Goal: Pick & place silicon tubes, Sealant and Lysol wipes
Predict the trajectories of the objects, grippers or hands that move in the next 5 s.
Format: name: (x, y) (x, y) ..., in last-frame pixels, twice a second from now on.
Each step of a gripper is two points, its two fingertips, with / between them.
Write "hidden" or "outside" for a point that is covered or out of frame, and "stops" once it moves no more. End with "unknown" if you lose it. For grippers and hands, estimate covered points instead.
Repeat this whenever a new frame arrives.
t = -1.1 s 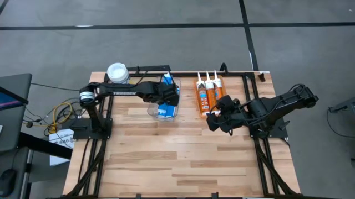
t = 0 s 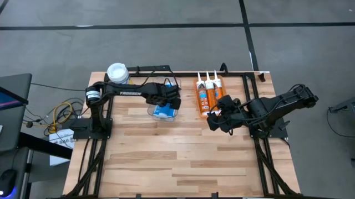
robot's left gripper: (162, 103)/(172, 105) (156, 92)/(166, 95) (140, 88)/(149, 96) (157, 108)/(163, 117) (149, 96)/(154, 105) (130, 91)/(135, 99) (134, 101)/(138, 107) (135, 105)/(139, 108) (139, 110)/(139, 120) stops
robot's right gripper: (208, 114)/(217, 107) (215, 113)/(223, 105) (227, 116)/(231, 105) (230, 130)/(229, 119) (241, 122)/(237, 113) (243, 123)/(237, 114) (242, 125)/(237, 115) (245, 128)/(238, 117) (240, 136)/(233, 124) (235, 143)/(228, 132) (233, 143)/(226, 132)

